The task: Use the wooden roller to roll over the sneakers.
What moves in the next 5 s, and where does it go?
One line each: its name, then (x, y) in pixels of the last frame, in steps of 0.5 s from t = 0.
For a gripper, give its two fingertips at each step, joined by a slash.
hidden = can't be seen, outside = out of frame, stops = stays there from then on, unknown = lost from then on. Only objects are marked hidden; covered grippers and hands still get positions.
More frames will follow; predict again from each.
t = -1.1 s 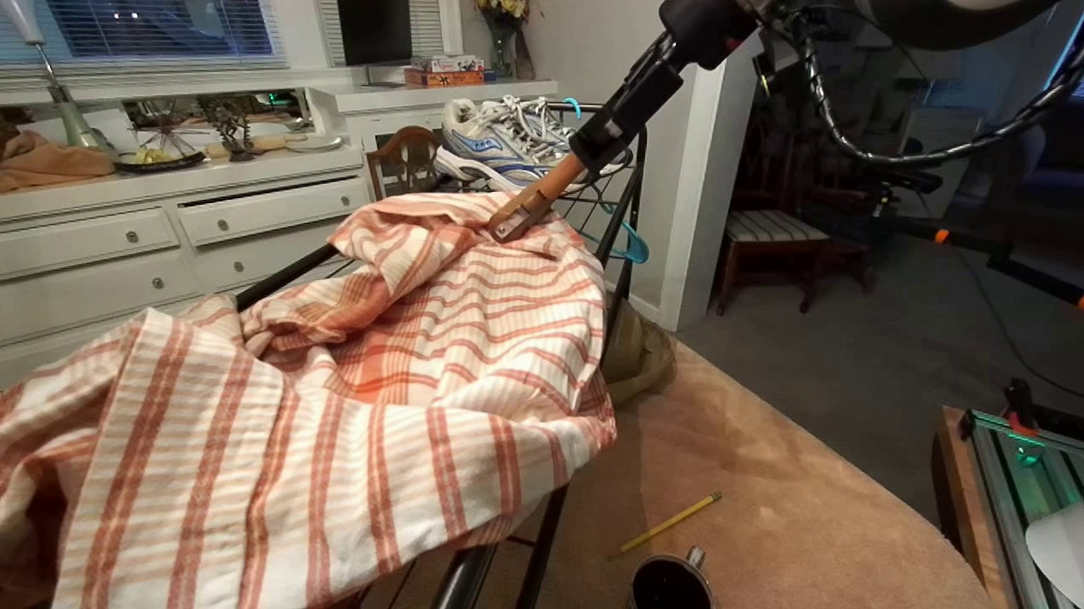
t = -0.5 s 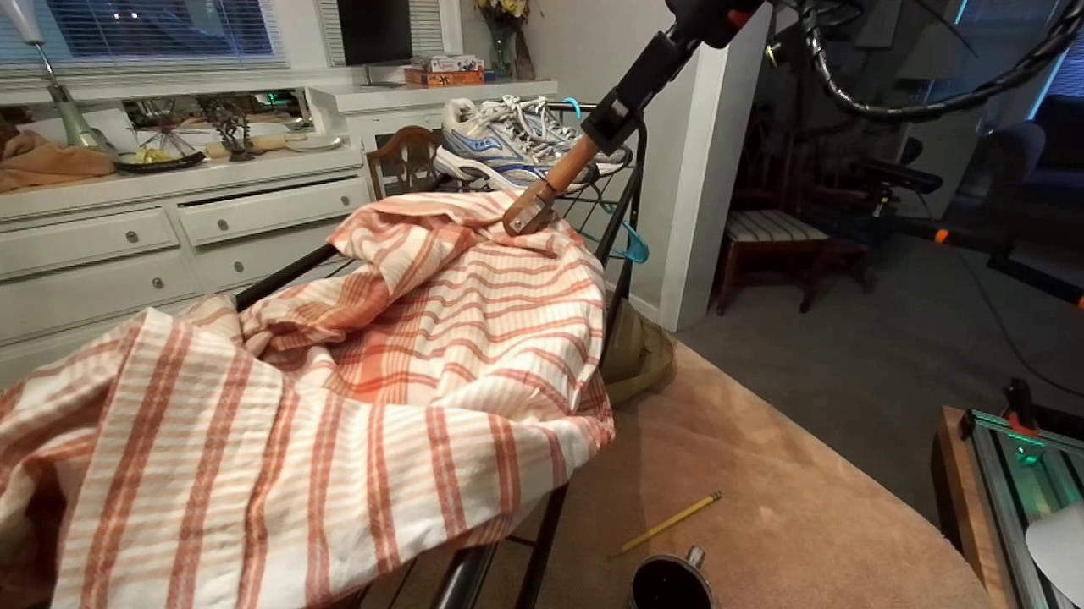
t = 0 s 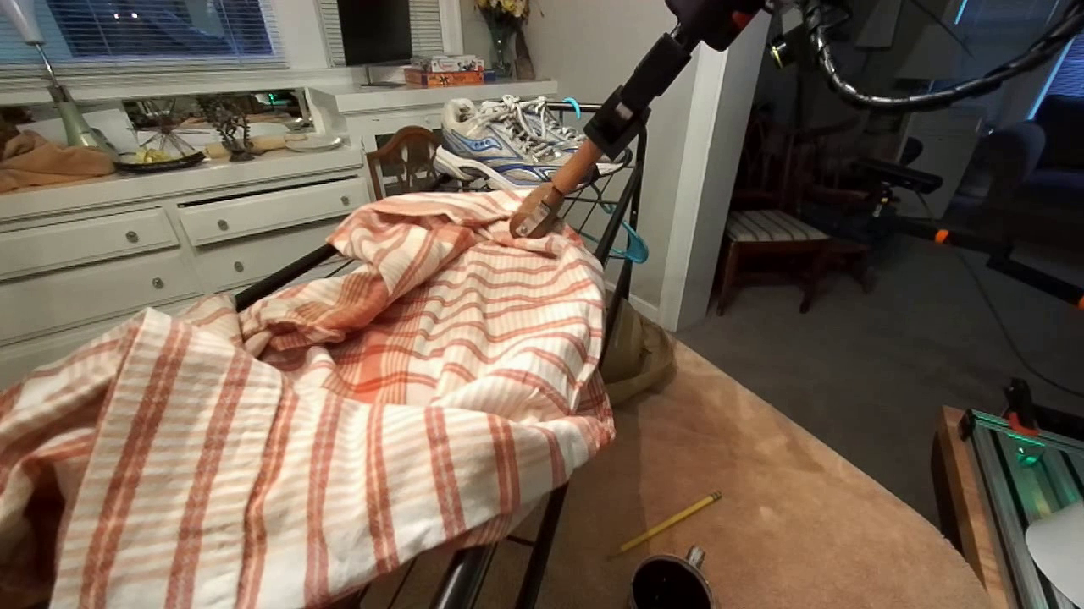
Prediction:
wooden roller with black grip block: (569, 178) (576, 179) (574, 179) (647, 322) (710, 447) stops
yellow pencil: (666, 524) (666, 524) (666, 524) (679, 548) (691, 568) stops
gripper: (624, 116)/(607, 137) (623, 129)/(618, 139) (623, 122)/(618, 126) (623, 95)/(621, 85) (627, 107)/(627, 101) (637, 121)/(642, 127) (696, 128)/(707, 149) (738, 119)/(760, 135) (726, 106)/(741, 122) (676, 48)/(660, 65) (679, 41)/(652, 61)

